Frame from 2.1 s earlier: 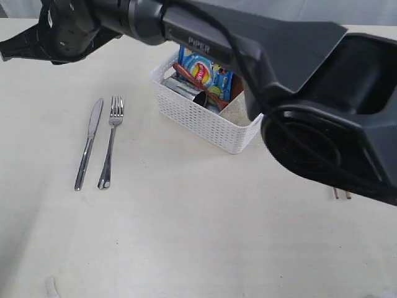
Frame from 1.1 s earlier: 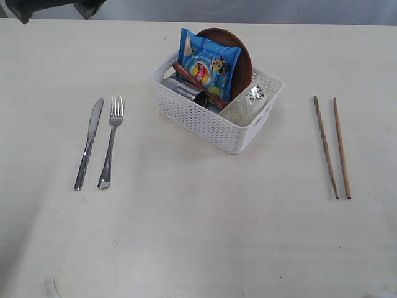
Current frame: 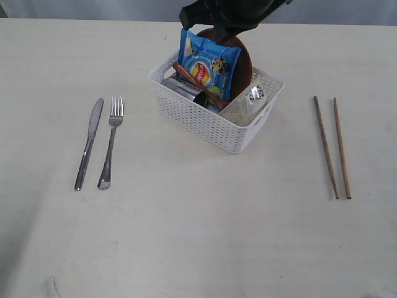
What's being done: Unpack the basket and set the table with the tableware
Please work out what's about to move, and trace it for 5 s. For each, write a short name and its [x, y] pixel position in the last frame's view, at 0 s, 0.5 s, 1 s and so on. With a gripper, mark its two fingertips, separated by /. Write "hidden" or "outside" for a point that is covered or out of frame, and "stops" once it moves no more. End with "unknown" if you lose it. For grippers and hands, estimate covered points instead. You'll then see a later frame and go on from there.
brown wooden spoon: [203, 89] [203, 89] [203, 89] [198, 86] [198, 86] [203, 87] [206, 61] [258, 31] [334, 47] [361, 109] [358, 140]
brown wooden plate: [221, 65] [221, 65] [221, 65] [216, 62] [215, 62] [211, 63] [216, 63] stops
white ceramic bowl: [243, 107] [243, 107] [243, 107] [231, 104] stops
steel cup: [185, 93] [185, 93] [185, 93] [179, 87] stops
white plastic basket: [216, 101] [216, 101] [216, 101] [210, 97] stops
robot's right gripper: [218, 39]/[218, 39] [191, 63]/[191, 63] [175, 75]/[193, 66] [172, 72]/[190, 64] [174, 76]/[182, 71] [171, 71]/[176, 69] [161, 17]/[167, 15] outside outside [362, 73]/[367, 76] [345, 106]/[350, 108]

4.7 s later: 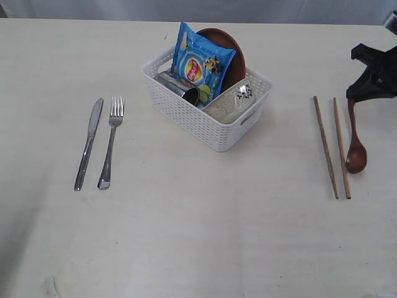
brown wooden spoon: [355, 138] [359, 141] [364, 145] stops
blue chip bag: [200, 64] [200, 64] [200, 64] [200, 64] [200, 64] [200, 64] [199, 64] [195, 65] [192, 51] [230, 3] [316, 17]
brown wooden plate: [216, 63] [216, 63] [216, 63] [216, 63] [216, 63] [216, 63] [216, 63] [207, 64] [205, 50] [242, 4] [323, 24]
steel cup: [177, 89] [177, 89] [177, 89] [177, 89] [177, 89] [177, 89] [177, 89] [175, 90] [170, 95] [177, 89] [186, 82]
white plastic basket: [208, 98] [208, 98] [208, 98] [208, 98] [208, 98] [208, 98] [208, 98] [206, 98] [199, 99] stops
robot's right gripper: [346, 97]/[350, 99] [346, 105]/[350, 108] [337, 102]/[352, 112] [289, 10]/[301, 25] [225, 52]/[244, 52] [224, 33]/[250, 26] [213, 57]/[238, 51] [197, 60]/[210, 54] [197, 39]/[206, 34] outside [337, 13]/[342, 20]

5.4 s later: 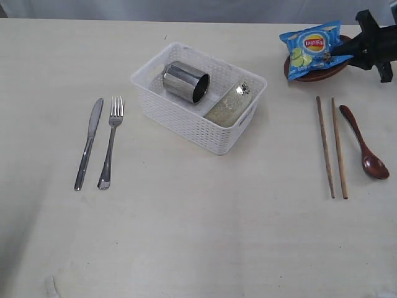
white ceramic bowl: [228, 107] [228, 107] [228, 107] [228, 107] [228, 107] [228, 107] [228, 107] [228, 107] [228, 107] [228, 107] [219, 102]
robot's right gripper: [330, 53]/[333, 61] [333, 53]/[343, 68] [356, 15]/[369, 29] outside [228, 47]/[249, 50] [217, 53]/[240, 53] outside [255, 72]/[282, 71] [221, 56]/[246, 59] [227, 80]/[251, 81] [239, 83]/[241, 83]

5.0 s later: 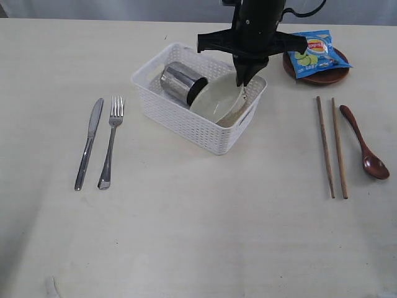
white ceramic bowl: [219, 102] [209, 35] [175, 33] [177, 162] [171, 167] [196, 132] [186, 154] [177, 156] stops
steel cup: [184, 84] [187, 82] [189, 85] [189, 85] [189, 84] [193, 73] [194, 70] stops
white plastic basket: [199, 99] [196, 97] [196, 97] [196, 97] [196, 97] [205, 82] [209, 78] stops
robot's right gripper: [239, 83]/[241, 83] [235, 12]/[237, 12] [204, 6]/[206, 6] [197, 152]/[198, 152] [197, 143]/[198, 143] [223, 115]/[224, 115] [213, 137]/[214, 138] [202, 143]/[203, 143] [200, 136]/[205, 137] [202, 121]/[223, 122] [225, 22]/[248, 30]

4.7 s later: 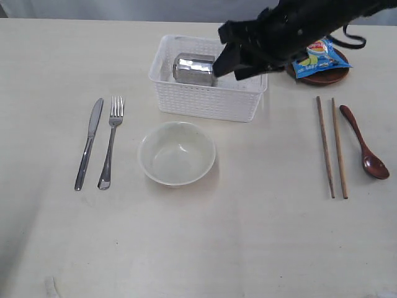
steel cup: [194, 70] [194, 70] [194, 70] [194, 70] [195, 67] [184, 46] [184, 48] [204, 82] [212, 86] [188, 61] [116, 44]
white plastic basket: [209, 78] [209, 78] [209, 78] [209, 78] [211, 77] [211, 76] [211, 76] [211, 76] [212, 69] [213, 55] [213, 55]
robot's right gripper: [213, 73]/[234, 77] outside/[245, 3] [203, 60]/[223, 67] [193, 61]/[212, 68] [190, 60]/[193, 61] [187, 9]/[189, 10] [167, 54]/[169, 54] [197, 76]/[199, 74] [206, 83]/[208, 82] [170, 64]/[172, 62] [95, 41]/[98, 39]

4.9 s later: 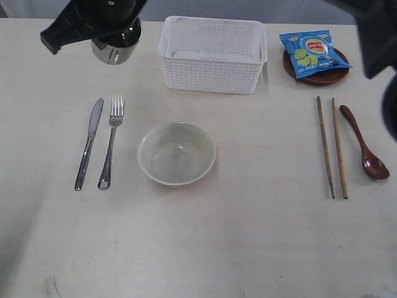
steel cup: [116, 41] [116, 57] [118, 66] [120, 62] [114, 54] [113, 64] [120, 68] [122, 73] [122, 72] stops
robot's right gripper: [99, 42]/[102, 40] [87, 59]/[89, 58] [109, 67]/[111, 66] [107, 72]/[110, 71] [97, 53]/[100, 52] [100, 70]/[102, 69] [105, 72]/[107, 71] [106, 77]/[108, 76] [96, 78]/[111, 71] [102, 62]/[118, 55] [100, 62]/[116, 56]

